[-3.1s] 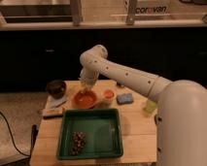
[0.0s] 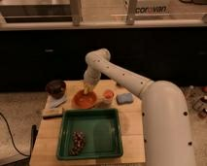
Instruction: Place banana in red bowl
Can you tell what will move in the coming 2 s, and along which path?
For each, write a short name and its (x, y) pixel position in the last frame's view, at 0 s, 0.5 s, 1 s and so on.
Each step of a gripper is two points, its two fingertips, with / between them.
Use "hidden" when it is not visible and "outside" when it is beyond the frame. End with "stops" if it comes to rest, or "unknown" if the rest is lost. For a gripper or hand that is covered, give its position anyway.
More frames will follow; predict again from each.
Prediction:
yellow banana: (87, 88) (87, 88) (87, 88) (86, 91) (84, 95)
robot's right gripper: (87, 89)/(85, 88) (87, 89)/(86, 88) (87, 88)/(86, 88) (89, 92)/(82, 87) (91, 99)/(75, 88)

